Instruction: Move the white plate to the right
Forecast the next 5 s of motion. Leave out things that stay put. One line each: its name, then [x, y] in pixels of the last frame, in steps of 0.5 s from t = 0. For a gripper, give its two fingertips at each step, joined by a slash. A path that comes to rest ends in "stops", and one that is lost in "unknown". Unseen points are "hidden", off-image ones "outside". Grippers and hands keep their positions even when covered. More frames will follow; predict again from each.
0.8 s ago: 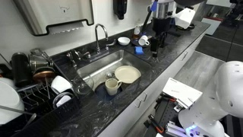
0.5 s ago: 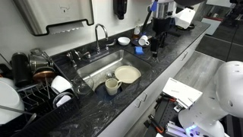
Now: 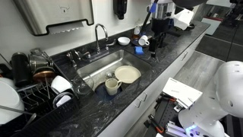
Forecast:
cream white plate: [128, 74] [128, 74] [128, 74] [128, 74] [128, 74] [128, 74] [127, 72] [127, 69] [126, 65] [133, 55] [149, 50]
gripper: [159, 47]/[153, 56] [145, 57]/[137, 65] [134, 68]/[125, 74] [127, 75]/[121, 82] [125, 76]/[121, 83] [124, 79]/[121, 86] [124, 79]/[122, 84] [122, 80]/[122, 81] [120, 71]/[120, 72] [123, 59]/[123, 59] [140, 52]/[139, 52]

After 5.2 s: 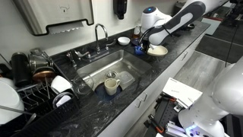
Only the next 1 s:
cream white plate: [157, 50] [162, 56] [160, 57]
gripper: [146, 52]/[145, 53] [151, 58]/[150, 58] [150, 54]/[146, 57]

